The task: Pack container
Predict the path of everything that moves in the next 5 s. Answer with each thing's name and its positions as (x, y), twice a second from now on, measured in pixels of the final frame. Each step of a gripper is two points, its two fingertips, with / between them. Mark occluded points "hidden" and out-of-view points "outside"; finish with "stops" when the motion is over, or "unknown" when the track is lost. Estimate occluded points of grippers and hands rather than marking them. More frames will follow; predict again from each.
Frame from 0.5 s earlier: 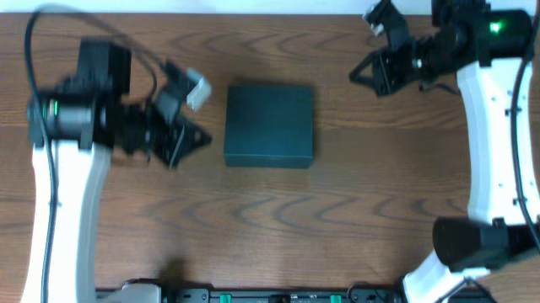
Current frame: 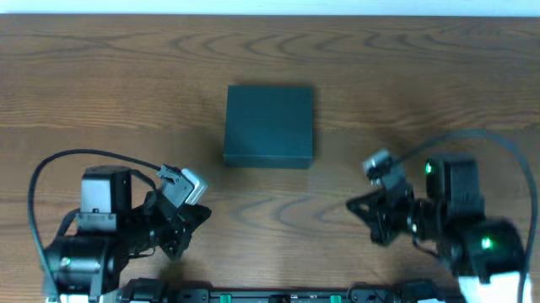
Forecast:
left gripper: (211, 211)/(176, 258) (214, 205)/(187, 246) (217, 199)/(197, 234) (186, 197)/(123, 199) stops
right gripper: (347, 205)/(352, 201) (340, 213)/(344, 209) (333, 221)/(337, 216) (333, 221)/(337, 216) (333, 221)/(337, 216) (333, 221)/(337, 216) (342, 206)/(382, 199) (344, 209)/(399, 202) (343, 216)/(402, 210) stops

